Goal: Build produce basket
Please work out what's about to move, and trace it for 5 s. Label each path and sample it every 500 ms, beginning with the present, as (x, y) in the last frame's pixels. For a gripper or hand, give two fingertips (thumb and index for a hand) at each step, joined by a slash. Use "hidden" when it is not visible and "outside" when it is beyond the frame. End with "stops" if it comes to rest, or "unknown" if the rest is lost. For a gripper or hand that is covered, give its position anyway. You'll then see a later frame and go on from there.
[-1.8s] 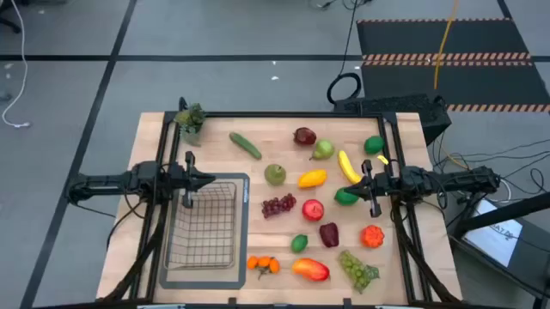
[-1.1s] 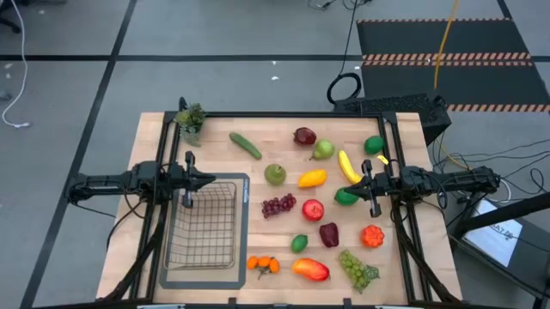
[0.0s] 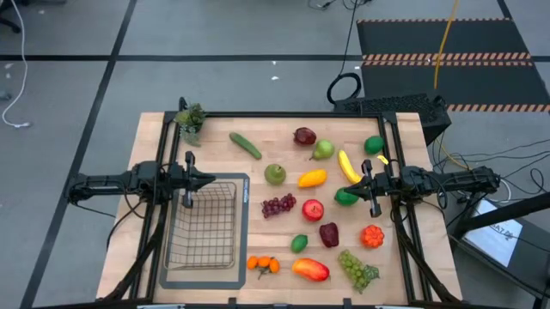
robot's left gripper: (216, 179)/(216, 180) (216, 179)/(216, 180) (215, 177)/(215, 179) (206, 169)/(206, 169) (179, 128)/(179, 128) (183, 105)/(183, 105) (204, 108)/(204, 109) (208, 109)/(208, 110) (209, 109)/(209, 110) (211, 109)/(211, 111) (208, 93)/(209, 95)
robot's right gripper: (343, 192)/(343, 192) (343, 192)/(343, 192) (343, 192)/(343, 192) (343, 192)/(343, 192) (343, 192)/(343, 192) (343, 192)/(343, 192) (343, 192)/(343, 192) (346, 182)/(346, 182) (372, 152)/(372, 152) (359, 135)/(359, 135) (332, 133)/(332, 133)

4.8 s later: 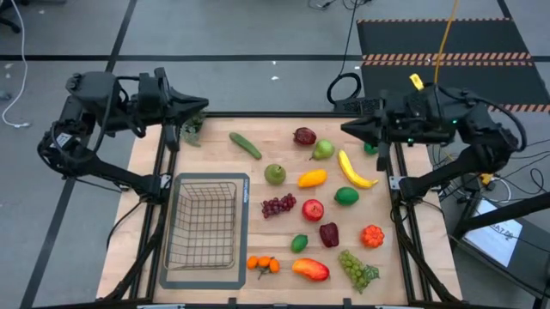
human hand: outside outside outside outside (239, 297)/(222, 299) (240, 296)/(224, 295) (239, 298)/(222, 295) (237, 299)/(220, 295) (236, 301)/(220, 298) (233, 304)/(219, 300) (230, 306)/(218, 302)
robot's left gripper: (210, 101)/(210, 102) (218, 98)/(218, 99) (244, 124)/(246, 128) (254, 118)/(254, 126) (257, 123)/(254, 136) (258, 132)/(253, 143) (251, 138)/(246, 148) (251, 143)/(245, 153) (249, 149)/(245, 155) (251, 150)/(248, 156) (255, 149)/(252, 155)
robot's right gripper: (339, 129)/(339, 129) (336, 130)/(336, 130) (353, 113)/(353, 113) (348, 122)/(348, 122) (347, 105)/(347, 105) (349, 99)/(349, 99) (351, 93)/(351, 93) stops

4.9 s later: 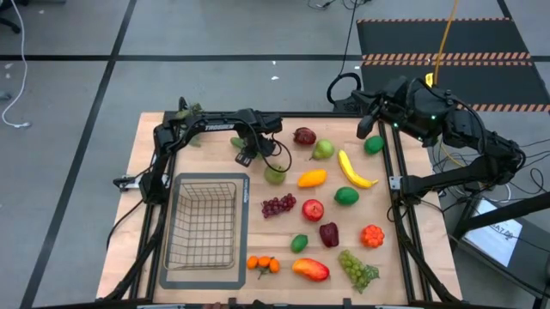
green cucumber: (247, 148) (244, 142) (240, 136) (226, 136) (211, 139) (199, 141) (194, 143) (194, 134) (195, 124) (195, 121) (196, 127)
robot's left gripper: (255, 149)/(252, 155) (254, 149)/(252, 156) (247, 132)/(248, 140) (229, 123)/(234, 126) (213, 122)/(217, 121) (199, 133)/(200, 133) (198, 132)/(199, 134) (198, 124)/(199, 132) (199, 115)/(200, 127) stops
robot's right gripper: (353, 94)/(353, 94) (359, 94)/(359, 94) (366, 97)/(366, 97) (365, 96)/(365, 96) (354, 113)/(354, 113) (344, 127)/(344, 127) (334, 134)/(334, 134) (326, 128)/(326, 128) (323, 129)/(323, 129) stops

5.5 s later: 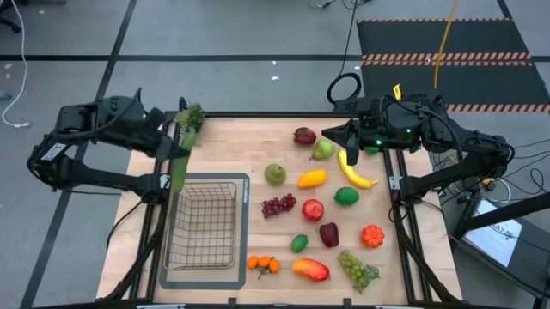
green cucumber: (182, 161) (183, 181) (195, 202) (199, 208) (197, 210) (201, 212) (211, 214) stops
robot's left gripper: (186, 153)/(189, 155) (189, 172)/(194, 176) (200, 193)/(204, 198) (204, 200)/(209, 205) (200, 201)/(205, 206) (199, 201)/(207, 207) (206, 200)/(213, 207) (214, 195)/(217, 200) (218, 176)/(219, 180) (218, 171)/(219, 174) (218, 170)/(219, 172)
robot's right gripper: (323, 133)/(323, 133) (323, 133)/(323, 133) (324, 130)/(324, 130) (325, 124)/(325, 124) (325, 124)/(325, 124) (325, 124)/(325, 124) (325, 127)/(325, 127) (321, 139)/(321, 139) (312, 144)/(312, 144) (300, 148)/(300, 148) (289, 151)/(289, 150)

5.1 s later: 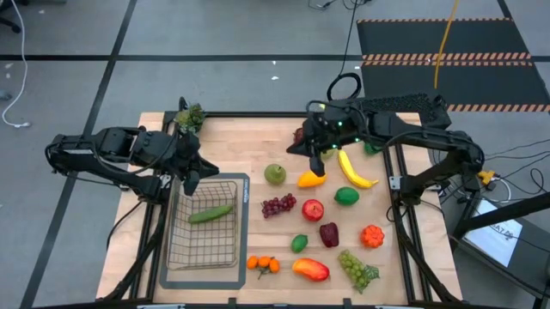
green pear: (275, 174) (275, 174) (275, 174) (275, 174) (275, 174) (275, 175) (273, 173) (276, 168) (286, 168) (290, 176) (290, 183)
robot's left gripper: (218, 169)/(219, 172) (219, 165)/(220, 167) (220, 165)/(221, 167) (225, 167)/(226, 169) (225, 167)/(226, 169) (225, 163)/(227, 165) (225, 159)/(227, 161) (225, 159)/(227, 161) (239, 153)/(242, 160) (274, 150)/(281, 165) (281, 157)/(288, 176)
robot's right gripper: (288, 153)/(287, 153) (280, 169)/(280, 164) (283, 166)/(284, 161) (278, 165)/(278, 158) (277, 171)/(278, 165) (277, 170)/(277, 168) (277, 167)/(277, 167) (281, 157)/(281, 157) (295, 155)/(295, 154) (298, 166)/(297, 166) (297, 170)/(297, 170)

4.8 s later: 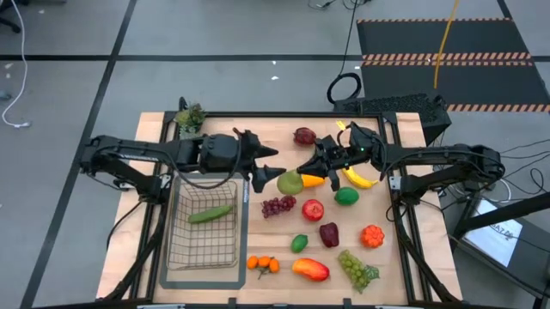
green pear: (290, 183) (290, 183) (291, 184) (291, 185) (292, 184) (282, 173) (260, 143) (220, 119) (195, 124) (183, 130) (188, 133)
robot's left gripper: (279, 154)/(286, 171) (289, 163)/(294, 180) (294, 170)/(299, 184) (297, 171)/(300, 181) (297, 171)/(300, 180) (286, 160)/(289, 170) (261, 129)/(264, 137) (219, 103)/(219, 109) (199, 110)/(191, 108) (193, 117)/(181, 112) (197, 121)/(187, 115)
robot's right gripper: (298, 170)/(297, 170) (297, 170)/(297, 170) (296, 170)/(296, 170) (296, 169)/(296, 169) (299, 167)/(297, 162) (309, 153)/(308, 146) (310, 156)/(310, 150) (310, 150)/(311, 147) (309, 147)/(310, 145) (309, 155)/(310, 152) (308, 165)/(310, 160)

